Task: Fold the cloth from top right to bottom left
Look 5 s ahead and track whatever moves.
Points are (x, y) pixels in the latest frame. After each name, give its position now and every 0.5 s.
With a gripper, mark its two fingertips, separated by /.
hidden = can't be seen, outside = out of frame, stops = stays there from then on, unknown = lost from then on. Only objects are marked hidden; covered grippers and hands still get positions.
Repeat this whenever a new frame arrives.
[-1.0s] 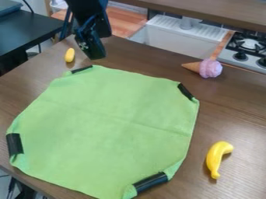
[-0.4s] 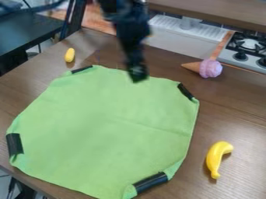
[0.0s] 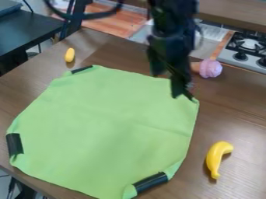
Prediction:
green cloth with black taped corners: (104, 128) (104, 128) (104, 128) (104, 128) (104, 128) (104, 127) (108, 125) (109, 122) (102, 125) (95, 128) (90, 129)
black robot gripper: (155, 76)/(175, 98) (178, 85)/(208, 97) (192, 83)/(223, 88) (182, 88)/(212, 90) (175, 93)/(204, 95) (178, 95)/(197, 96) (183, 86)/(191, 87) (177, 75)/(181, 76) (145, 74)/(149, 75) (108, 77)/(113, 78) (77, 82)/(81, 83)

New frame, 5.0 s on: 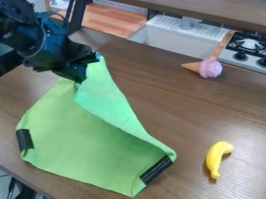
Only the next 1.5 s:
green cloth with black taped corners: (90, 129) (85, 130) (76, 131) (70, 133)
black robot gripper: (77, 82)/(81, 83) (57, 86)/(60, 87) (33, 104)/(37, 104) (9, 107)/(28, 108)

